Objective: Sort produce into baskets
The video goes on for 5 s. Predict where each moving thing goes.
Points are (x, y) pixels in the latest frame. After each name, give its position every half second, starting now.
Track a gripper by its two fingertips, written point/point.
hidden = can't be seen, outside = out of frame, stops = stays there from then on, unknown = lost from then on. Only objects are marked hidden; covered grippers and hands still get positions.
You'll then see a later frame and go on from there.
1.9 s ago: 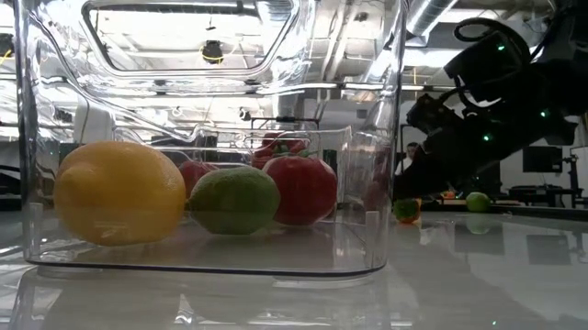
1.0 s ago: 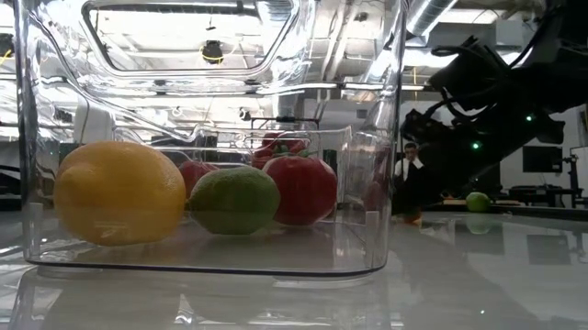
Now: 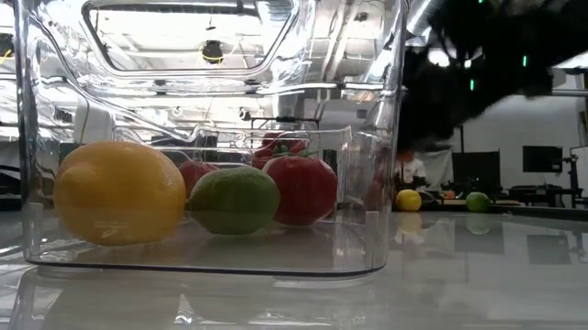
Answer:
small orange-red fruit with green top: (403, 150) (341, 75) hidden hidden hidden hidden hidden hidden hidden hidden hidden
dark purple fruit: hidden hidden hidden hidden hidden hidden hidden hidden (327, 131) (243, 160) (222, 168)
robot's right gripper: (364, 151)/(364, 155) (314, 38)/(312, 44) (258, 95)/(259, 102) (320, 85)/(324, 83) (349, 165)/(344, 162) (333, 185)/(319, 178) (333, 209)/(322, 202) (375, 209)/(368, 203) (341, 126)/(340, 117) (264, 105)/(268, 91) (345, 124)/(350, 115)

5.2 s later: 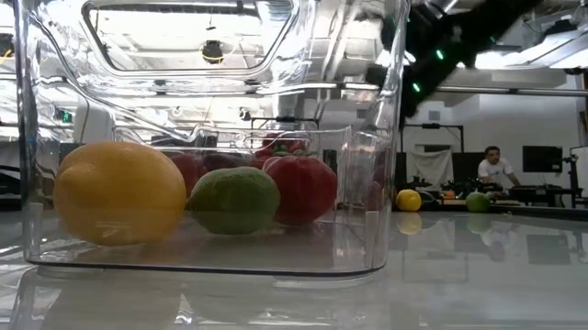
yellow lemon: (408, 201) (408, 201) (410, 201) (412, 201) (412, 186) (388, 131) (337, 95) (319, 129) (307, 149) (277, 195) (290, 195)
robot's right gripper: (364, 139)/(372, 130) (394, 178)/(413, 170) (389, 194)/(411, 191) (396, 212)/(415, 206) (401, 208)/(411, 204) (362, 138)/(368, 145) (309, 59)/(301, 78) (306, 73)/(296, 93) (344, 120)/(350, 118) (365, 168)/(380, 159) (356, 187)/(374, 182)

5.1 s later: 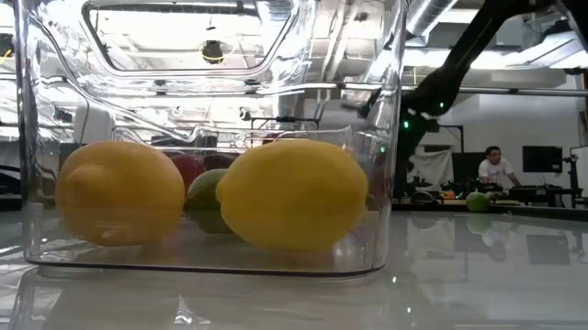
dark round fruit: hidden hidden hidden (280, 108) (261, 127) (243, 146) (235, 153) stops
robot's right gripper: (359, 199)/(377, 193) (358, 199)/(373, 193) (312, 117)/(321, 124) (259, 89)/(268, 100) (267, 73)/(276, 84) (367, 144)/(380, 135) (439, 185)/(461, 175) (454, 197)/(471, 182) (471, 209)/(484, 191) (471, 210)/(482, 196) (476, 203)/(481, 194)

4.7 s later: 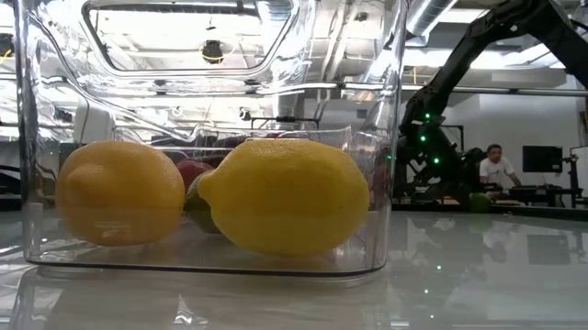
green lime: (479, 202) (471, 187) hidden hidden (316, 127) hidden hidden hidden hidden hidden hidden
robot's left gripper: outside outside outside outside outside outside (183, 57)/(182, 46) (151, 74)/(144, 59) (146, 85)/(128, 67) (106, 56)/(41, 24) (135, 88)/(94, 69)
robot's right gripper: (472, 208)/(481, 197) (464, 189)/(469, 180) (376, 115)/(379, 116) (337, 19)/(322, 31) (314, 29)/(298, 51) (364, 37)/(361, 46) (417, 59)/(416, 69) (441, 52)/(438, 64) (463, 55)/(451, 71) (488, 68)/(460, 89) (481, 73)/(456, 93)

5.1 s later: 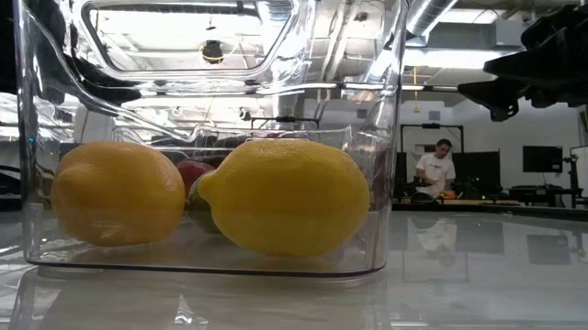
robot's left gripper: (137, 90)/(96, 73) (144, 78)/(112, 62) (137, 67)/(103, 49) (134, 80)/(98, 65) stops
robot's right gripper: (481, 72)/(456, 94) (481, 65)/(457, 93) (493, 41)/(464, 67) (485, 77)/(459, 94) stops

